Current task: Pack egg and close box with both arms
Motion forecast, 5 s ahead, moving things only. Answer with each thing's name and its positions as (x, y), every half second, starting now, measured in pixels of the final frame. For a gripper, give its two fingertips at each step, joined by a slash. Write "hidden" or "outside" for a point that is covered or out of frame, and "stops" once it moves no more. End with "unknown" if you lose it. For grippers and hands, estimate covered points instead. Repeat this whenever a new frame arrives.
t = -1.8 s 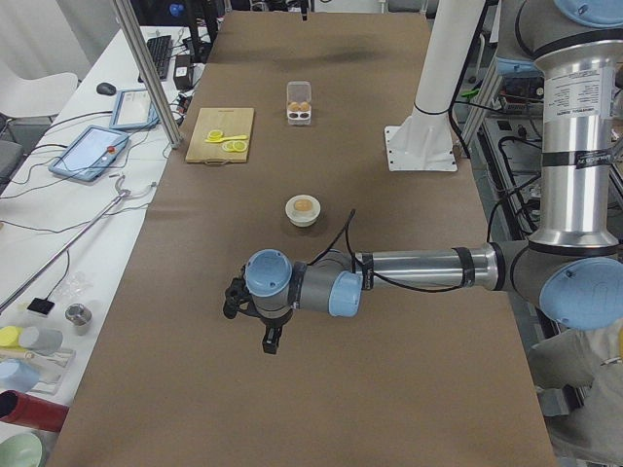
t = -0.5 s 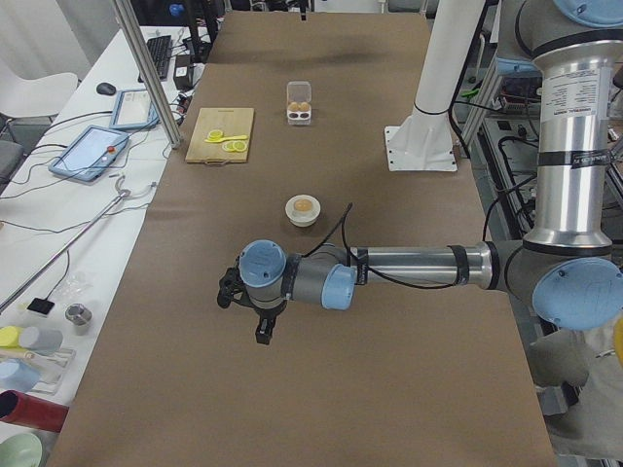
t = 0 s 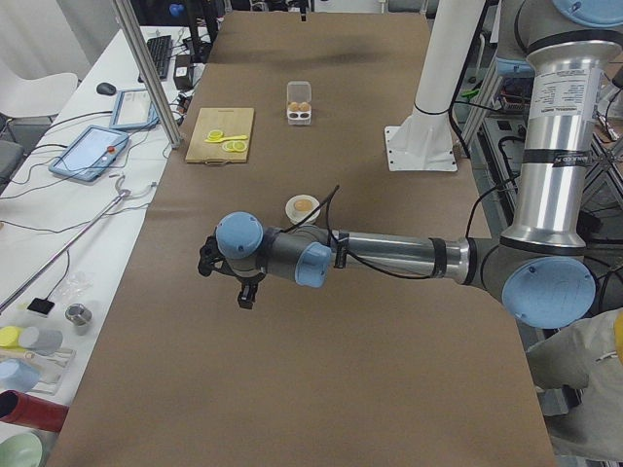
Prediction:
robot's left gripper: (249, 294)/(258, 261) (252, 257)/(262, 229) (268, 229)/(277, 204) (279, 210)/(286, 187) (283, 207)/(288, 185) (294, 219)/(298, 198) (302, 217)/(306, 196) stops

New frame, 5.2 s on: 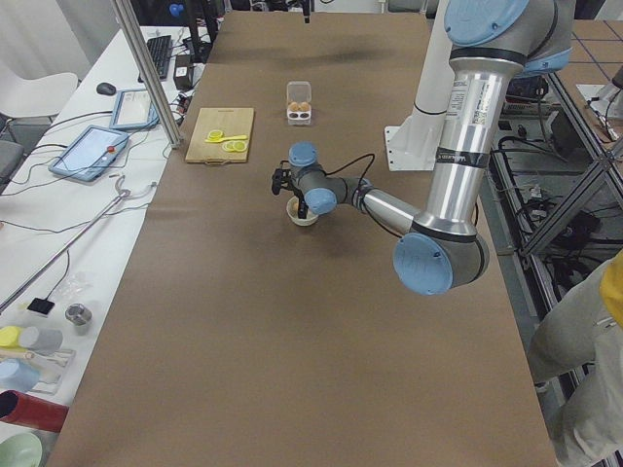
robot's left gripper: (304, 217)/(307, 199) (301, 217)/(304, 199) (300, 217)/(303, 201) (300, 214)/(302, 204) (302, 214)/(304, 204) (309, 207)/(311, 196) (306, 193)/(308, 182) (297, 166)/(298, 154) (295, 145)/(296, 134) (298, 131)/(299, 121) (300, 122)/(302, 113)

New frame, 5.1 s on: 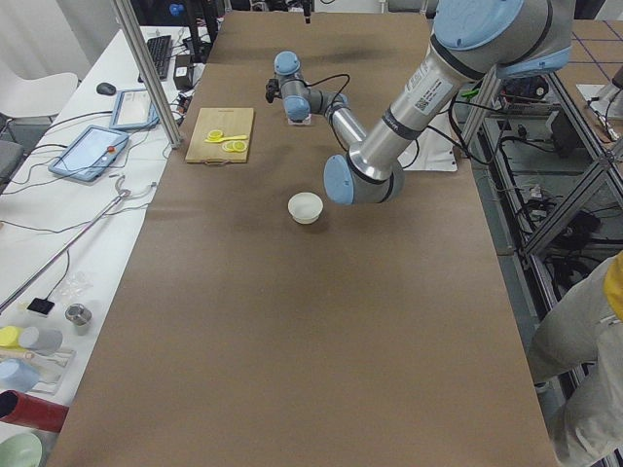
brown egg: hidden hidden hidden hidden hidden (305, 104) (301, 106) (299, 108) (298, 110) stops
robot's left gripper: (300, 122)/(302, 112) (302, 118)/(305, 108) (309, 118)/(311, 109) (313, 116)/(316, 107) (313, 112)/(316, 104) (307, 111)/(310, 103) (299, 112)/(302, 104) (298, 117)/(300, 109) (298, 116)/(301, 108) (298, 118)/(301, 105) (297, 118)/(302, 100)

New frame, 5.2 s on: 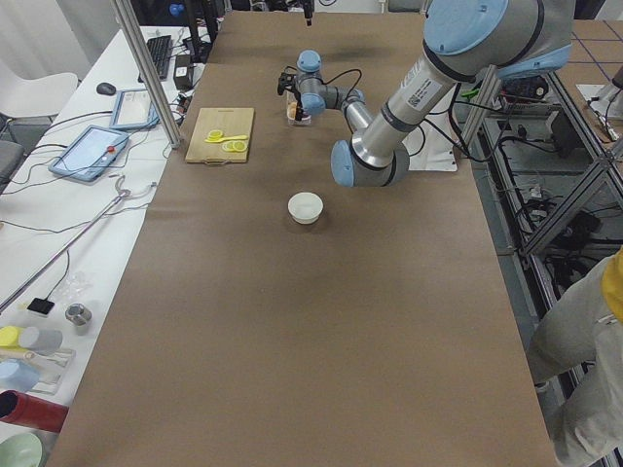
robot's left gripper: (298, 120)/(303, 102) (295, 132)/(299, 113) (281, 152)/(288, 132) (279, 192)/(290, 172) (276, 239)/(291, 218) (277, 272)/(293, 250) (281, 292)/(298, 269) (287, 300)/(304, 277) stops
robot's right gripper: (310, 26)/(311, 19) (310, 26)/(311, 19) (309, 27)/(310, 20) (308, 33)/(308, 30) (306, 52)/(306, 51) (304, 68)/(304, 68) (300, 77)/(300, 77) (294, 81)/(294, 81) (289, 85)/(289, 85) (288, 93)/(288, 93) (287, 95)/(287, 94)

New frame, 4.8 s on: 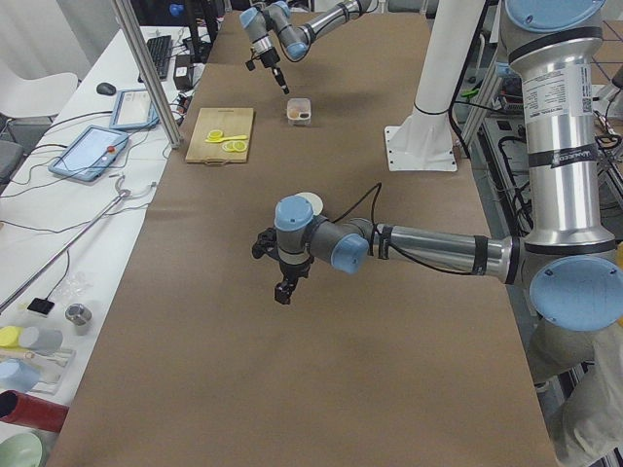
robot's left gripper: (287, 301)/(304, 278) (286, 302)/(303, 278) (287, 303)/(304, 280) (290, 303)/(307, 278) (291, 304)/(307, 278) (293, 310)/(309, 284) (298, 319)/(311, 291) (290, 338)/(302, 308) (267, 336)/(277, 304) (256, 331)/(265, 298) (255, 331)/(264, 297)
robot's right gripper: (288, 94)/(288, 94) (286, 93)/(286, 93) (277, 79)/(277, 79) (275, 61)/(277, 60) (279, 44)/(281, 42) (289, 38)/(289, 33) (294, 30)/(295, 23) (294, 24)/(296, 17) (294, 20)/(296, 12) stops

